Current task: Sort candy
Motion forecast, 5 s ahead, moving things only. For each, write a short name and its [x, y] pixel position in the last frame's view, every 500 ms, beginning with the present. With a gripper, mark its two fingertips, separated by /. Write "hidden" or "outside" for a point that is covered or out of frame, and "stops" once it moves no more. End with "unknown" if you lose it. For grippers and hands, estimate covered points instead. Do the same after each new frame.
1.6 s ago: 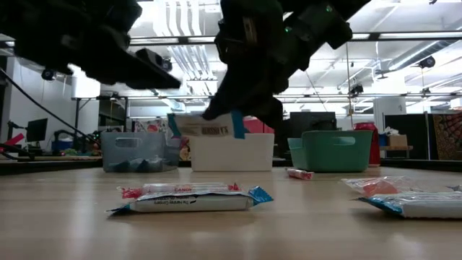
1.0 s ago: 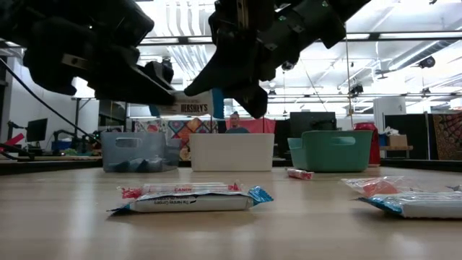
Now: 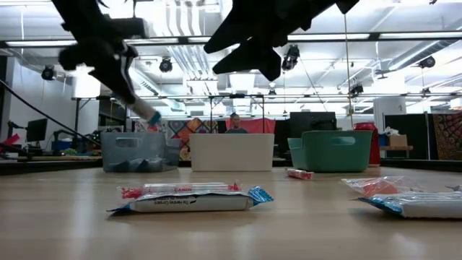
white and blue Hershey's bar: [142, 109] [141, 127] [139, 146] [137, 164] stops
robot's left gripper: [133, 100]/[133, 100] [131, 119]/[132, 120] [137, 124]/[139, 125] [166, 69]/[164, 63] [169, 48]/[166, 39] [167, 56]/[163, 48] [164, 59]/[160, 53] [153, 39]/[148, 29] [141, 47]/[135, 34] [117, 61]/[112, 44] [14, 88]/[8, 70]
robot's right gripper: [209, 52]/[216, 69] [210, 55]/[217, 73] [220, 67]/[227, 84] [294, 136]/[308, 137] [289, 167]/[305, 166] [291, 181]/[299, 181] [262, 142]/[262, 142] [227, 101]/[227, 101] [235, 126]/[235, 126] [234, 122]/[237, 120] [244, 98]/[245, 101]

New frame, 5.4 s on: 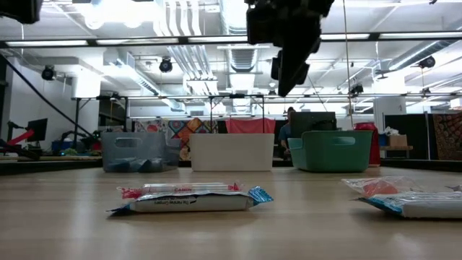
green wrapped candy: hidden hidden hidden hidden hidden hidden [182, 3] [211, 14] [239, 26] [304, 82] hidden
robot's left gripper: outside outside outside outside [95, 10]/[95, 10] outside outside outside outside [170, 23]/[167, 18] [136, 20]/[132, 11]
robot's right gripper: [285, 83]/[283, 94] [336, 51]/[328, 70] [379, 32]/[367, 55] [360, 32]/[353, 53] [320, 38]/[319, 60] outside/[231, 16] outside/[202, 0] outside [204, 7]/[205, 8] [304, 77]/[304, 77] [318, 119]/[320, 118]

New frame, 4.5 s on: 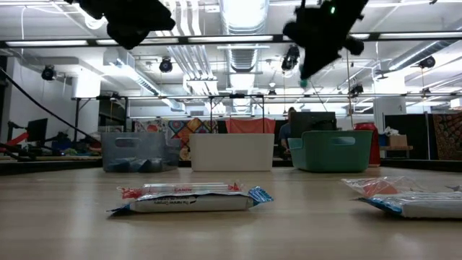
red Smarties candy roll: [186, 190] [186, 190] [186, 190] [186, 190] [186, 190] [186, 190] [185, 189] [183, 179] [177, 131] [145, 38] hidden
red Smarties candy roll: [175, 194] [175, 194] [175, 194] [175, 194] [175, 194] [174, 194] [164, 196] stops
robot's left gripper: [170, 23]/[167, 18] [136, 20]/[132, 11] [132, 69]/[120, 53] [170, 124]/[159, 120] [177, 169]/[171, 176] [176, 158]/[165, 165] [168, 185]/[153, 196] [162, 191]/[161, 192] [159, 134]/[159, 134] [120, 25]/[120, 25] outside
robot's right gripper: [304, 77]/[304, 77] [318, 119]/[320, 118] [312, 111]/[320, 111] [299, 72]/[304, 75] [300, 47]/[305, 54] [301, 52]/[307, 60] [284, 56]/[292, 66] [219, 21]/[225, 31] outside outside outside

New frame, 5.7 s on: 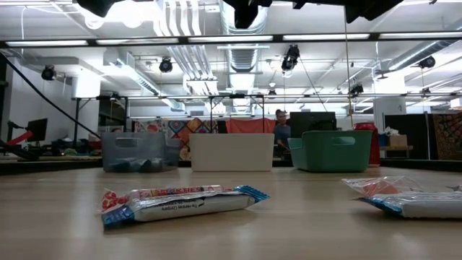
red Smarties candy roll: hidden [187, 14] [235, 107] hidden hidden hidden hidden hidden hidden hidden hidden
robot's left gripper: outside outside [142, 28]/[141, 18] [139, 41]/[138, 33] [138, 66]/[132, 56] [146, 85]/[141, 77] [150, 83]/[145, 74] [155, 74]/[149, 65] [163, 66]/[156, 64] [180, 71]/[176, 75] [192, 74]/[192, 78]
robot's right gripper: outside outside [232, 101]/[234, 101] [232, 107]/[239, 109] [227, 69]/[232, 73] [262, 67]/[265, 75] [364, 78]/[367, 90] [454, 104]/[456, 106] outside outside outside

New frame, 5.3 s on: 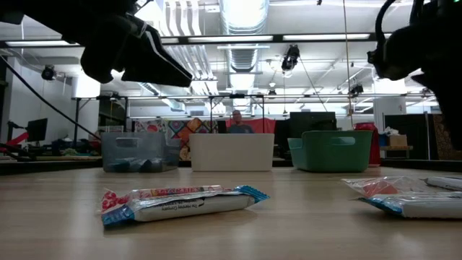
white and blue Hershey's bar: [449, 184] [426, 181] [402, 177] [379, 174] [377, 179] [351, 179] [351, 179] [351, 179] [348, 180] [341, 182] [341, 182]
robot's left gripper: [190, 77]/[189, 82] [185, 74]/[184, 79] [183, 78]/[182, 82] [155, 26]/[146, 17] [148, 41]/[136, 31] [153, 62]/[143, 54] [165, 50]/[159, 43] [170, 51]/[168, 47] [179, 40]/[177, 36] stops
robot's right gripper: outside [447, 197]/outside [394, 183]/[398, 183] [363, 149]/[364, 149] [365, 146]/[365, 146] [310, 151]/[310, 151] [298, 88]/[298, 88] [344, 146]/[344, 146] [350, 171]/[342, 168] [341, 170]/[328, 167] [355, 185]/[339, 181]

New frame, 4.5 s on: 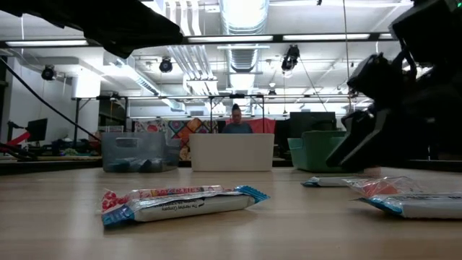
white and blue Hershey's bar: [341, 182] [341, 182] [332, 177] [320, 168] [263, 116] [238, 103] [200, 97] [163, 91] [140, 100] [138, 135] [136, 160]
robot's left gripper: [180, 38]/[178, 34] [180, 38]/[178, 33] [181, 39]/[179, 34] [181, 35]/[179, 31] [195, 74]/[193, 75] [220, 72]/[213, 83] [213, 91]/[212, 92] [180, 76]/[180, 77] [129, 93]/[129, 93] [136, 108]/[138, 111] [148, 93]/[150, 94]
robot's right gripper: [341, 170]/[328, 167] [355, 185]/[339, 181] [347, 218]/[342, 215] [313, 172]/[313, 172] [265, 121]/[264, 122] [233, 98]/[233, 100] [226, 94]/[226, 97] [217, 69]/[218, 88] [220, 65]/[221, 86] [220, 69]/[222, 91] [264, 126]/[272, 143]

